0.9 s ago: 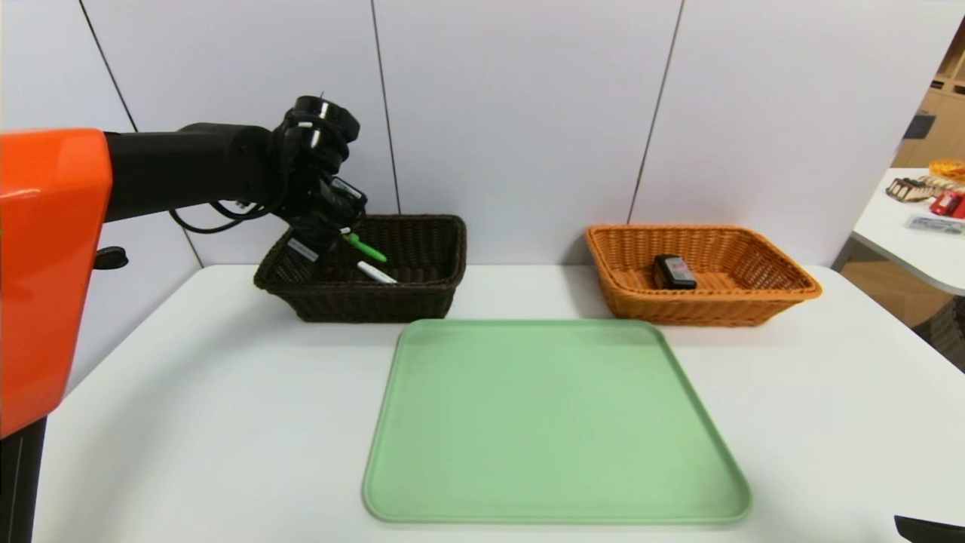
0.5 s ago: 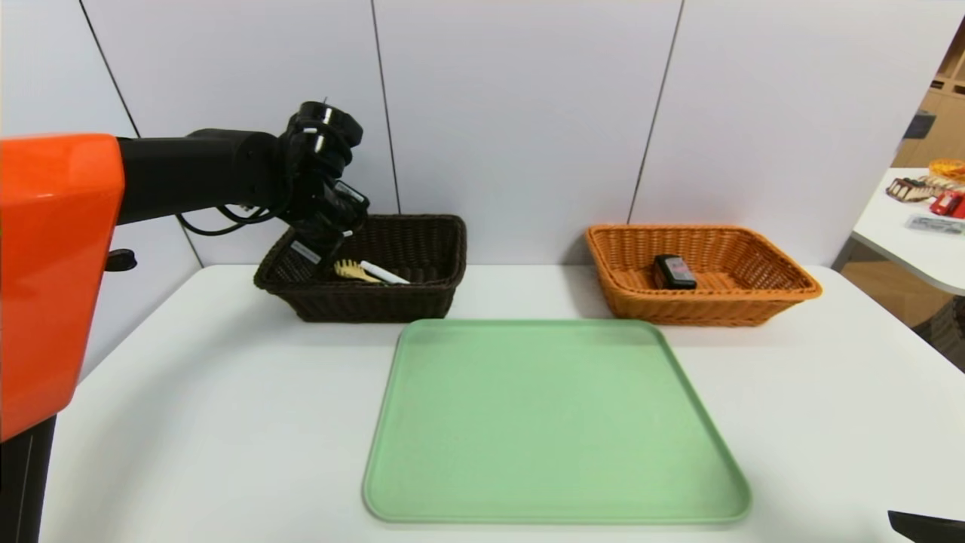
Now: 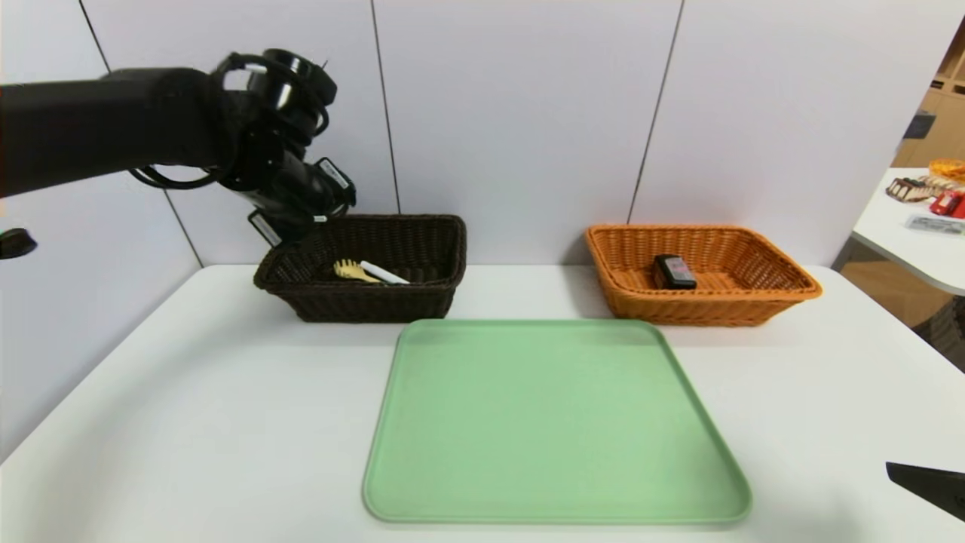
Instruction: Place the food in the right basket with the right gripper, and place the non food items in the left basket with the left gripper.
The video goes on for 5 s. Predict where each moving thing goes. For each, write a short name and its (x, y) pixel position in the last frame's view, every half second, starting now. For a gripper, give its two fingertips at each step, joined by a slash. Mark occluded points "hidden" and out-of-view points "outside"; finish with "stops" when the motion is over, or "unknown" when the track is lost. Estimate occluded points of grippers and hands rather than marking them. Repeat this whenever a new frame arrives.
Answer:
robot's left gripper: (296, 238)/(346, 201) (153, 209)/(254, 194) outside/(38, 260) outside outside outside outside outside outside outside outside
robot's right gripper: (911, 466)/outside (942, 469)/outside outside outside outside stops

